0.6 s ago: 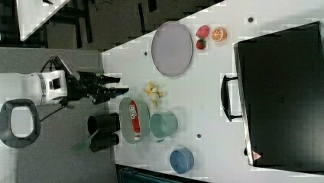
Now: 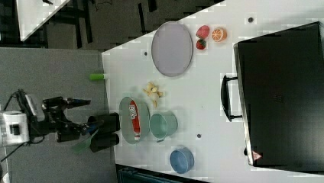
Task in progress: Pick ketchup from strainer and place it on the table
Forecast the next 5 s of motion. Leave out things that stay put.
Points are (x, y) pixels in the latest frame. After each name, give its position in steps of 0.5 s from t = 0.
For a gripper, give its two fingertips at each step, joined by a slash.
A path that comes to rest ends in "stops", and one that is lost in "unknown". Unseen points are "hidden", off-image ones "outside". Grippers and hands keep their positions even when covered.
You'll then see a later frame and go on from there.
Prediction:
red ketchup bottle: (135, 119) (135, 119) (135, 119) (135, 119) (135, 119) (135, 119) (134, 118) (132, 117) (118, 109) (104, 101) (116, 97)
black robot gripper: (91, 102)/(103, 122) (92, 114)/(100, 125) (95, 123)/(101, 128) (102, 128)/(108, 129) (117, 126)/(122, 128) (132, 125)/(136, 126) (134, 121)/(138, 122) (132, 118)/(136, 119) (118, 111)/(123, 112) (105, 103)/(110, 105) (117, 100)/(122, 101)

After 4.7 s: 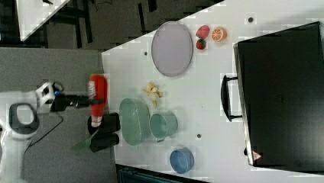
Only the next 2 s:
red ketchup bottle: (98, 98) (130, 96) (162, 95) (190, 94) (194, 97)
black robot gripper: (99, 100)/(104, 102) (131, 99)/(136, 101) (164, 98)/(168, 100) (192, 98)/(196, 99) (196, 98)/(200, 99)

